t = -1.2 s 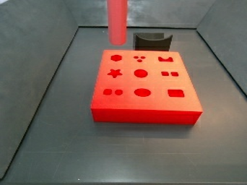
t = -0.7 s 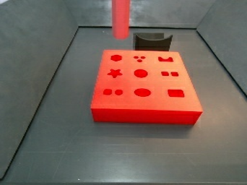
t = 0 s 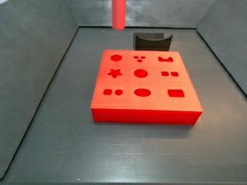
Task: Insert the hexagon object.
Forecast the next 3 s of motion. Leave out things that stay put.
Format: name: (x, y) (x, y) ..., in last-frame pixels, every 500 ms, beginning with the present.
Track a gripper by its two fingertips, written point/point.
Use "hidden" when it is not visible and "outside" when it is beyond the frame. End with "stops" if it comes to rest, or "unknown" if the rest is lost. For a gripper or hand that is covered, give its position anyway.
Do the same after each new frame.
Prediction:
red hexagonal peg: (119, 2) (120, 12) (120, 21) (117, 27) (117, 32) (117, 37) (113, 46)
robot gripper: outside outside (114, 5)/(127, 2) (110, 15)/(124, 12) (110, 23)/(124, 19) (111, 29)/(125, 26) (108, 39)/(121, 35)

